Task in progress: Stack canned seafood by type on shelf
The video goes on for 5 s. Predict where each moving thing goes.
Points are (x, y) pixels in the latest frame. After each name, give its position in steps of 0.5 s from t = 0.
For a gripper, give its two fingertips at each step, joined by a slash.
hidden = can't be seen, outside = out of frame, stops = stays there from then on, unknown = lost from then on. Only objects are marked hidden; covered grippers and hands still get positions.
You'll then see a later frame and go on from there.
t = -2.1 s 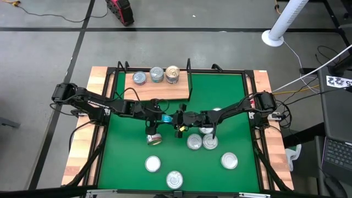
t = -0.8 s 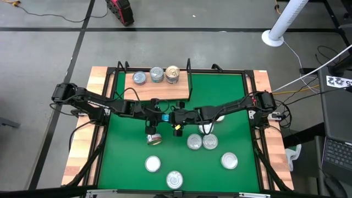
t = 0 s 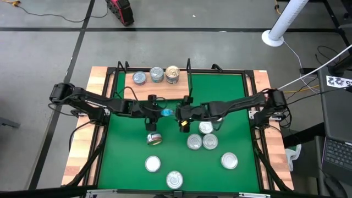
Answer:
blue-label can: (166, 112) (158, 87) (156, 70) stops
robot's left gripper: (165, 110)/(165, 115) (156, 85)/(158, 89) (152, 69)/(154, 73) (155, 68)/(156, 72) (155, 68)/(156, 74) (155, 67)/(156, 75) (155, 69)/(156, 77) (154, 69)/(156, 77) (155, 71)/(158, 79) (156, 71)/(158, 79) (157, 73)/(159, 82)
robot's right gripper: (174, 119)/(176, 107) (187, 112)/(189, 99) (192, 117)/(194, 105) (189, 119)/(192, 107) stops

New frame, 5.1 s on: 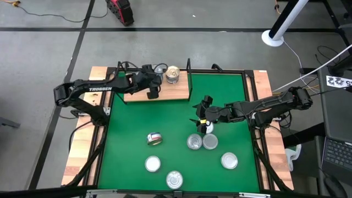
gold-lid can: (154, 139) (154, 139) (154, 139) (154, 139) (154, 139) (154, 139) (154, 139) (156, 138) (172, 133) (175, 97) (174, 75)
robot's left gripper: (159, 74)/(161, 83) (163, 96)/(165, 105) (157, 123)/(160, 132) (153, 132)/(155, 140) (152, 132)/(155, 141) (152, 132)/(155, 141) (152, 133)/(154, 141) (153, 134)/(155, 140) (168, 127)/(170, 132) (170, 94)/(172, 96) (170, 73)/(172, 72)

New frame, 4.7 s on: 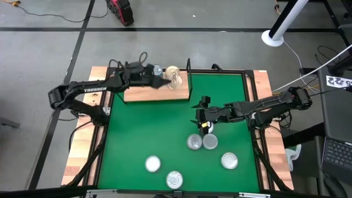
gold-lid can: (174, 81) (174, 71) (175, 71) (173, 69) (175, 70) (173, 70) stops
robot's left gripper: (169, 81)/(171, 81) (169, 72)/(171, 70) (170, 73)/(172, 70) (168, 73)/(170, 70) (172, 74)/(173, 70) (171, 74)/(172, 70) (169, 73)/(170, 68) (171, 74)/(172, 69) stops
robot's right gripper: (190, 120)/(191, 108) (190, 120)/(191, 108) (190, 120)/(191, 108) (190, 120)/(191, 108) (190, 120)/(191, 108) (190, 120)/(191, 108) (190, 120)/(191, 108) (190, 120)/(191, 108) (184, 110)/(187, 97) (184, 104)/(188, 92) (178, 86)/(183, 75)

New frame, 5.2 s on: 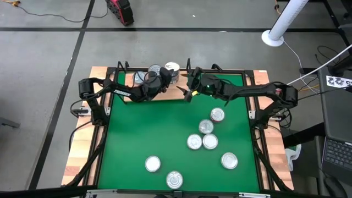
robot's left gripper: (172, 75)/(174, 70) (172, 75)/(174, 70) (172, 76)/(174, 71) (173, 76)/(174, 70) (176, 76)/(176, 69) (178, 75)/(176, 67) (183, 81)/(183, 74) (189, 97)/(189, 97) (189, 120)/(187, 125) (186, 124)/(185, 132) (190, 131)/(186, 140)
robot's right gripper: (177, 86)/(181, 75) (178, 86)/(182, 74) (182, 74)/(184, 68) (184, 71)/(184, 69) (184, 70)/(184, 70) (184, 71)/(184, 71) (184, 73)/(184, 72) (186, 77)/(186, 77) (190, 99)/(190, 98) (193, 118)/(193, 117) (193, 121)/(192, 116)

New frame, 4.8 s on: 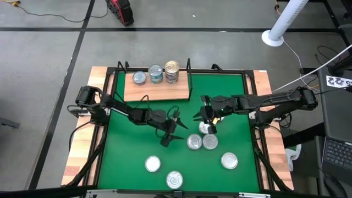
robot's left gripper: (188, 130)/(184, 139) (192, 136)/(187, 142) (189, 139)/(185, 142) (190, 139)/(186, 141) (191, 140)/(187, 142) (188, 140)/(187, 140) (187, 140)/(187, 140) (187, 139)/(187, 139) (189, 134)/(189, 134) (185, 128)/(185, 128) (181, 126)/(181, 126)
robot's right gripper: (193, 121)/(193, 118) (193, 122)/(192, 115) (193, 122)/(192, 115) (193, 122)/(192, 115) (193, 122)/(192, 115) (193, 122)/(192, 115) (194, 122)/(193, 115) (197, 122)/(197, 115) (200, 131)/(195, 120) (201, 136)/(193, 128) (198, 141)/(189, 136)

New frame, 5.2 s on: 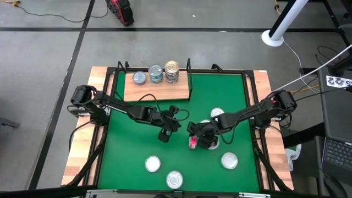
pink-label can: (193, 141) (193, 141) (188, 133) (178, 117) (175, 113) (174, 112) (166, 108) (154, 94) (144, 80) (141, 73) (141, 74)
robot's left gripper: (181, 126)/(181, 126) (180, 124)/(180, 124) (179, 119)/(179, 120) (177, 114)/(177, 122) (173, 107)/(172, 117) (172, 108)/(172, 114) (167, 105)/(167, 110) (149, 91)/(149, 96) (136, 75)/(137, 80) (137, 69)/(138, 74) (137, 70)/(139, 75)
robot's right gripper: (197, 141)/(189, 136) (196, 140)/(191, 136) (191, 131)/(189, 127) (182, 119)/(182, 113) (176, 115)/(177, 110) (175, 115)/(176, 109) (175, 114)/(177, 105) (179, 111)/(181, 101) (183, 111)/(185, 100) stops

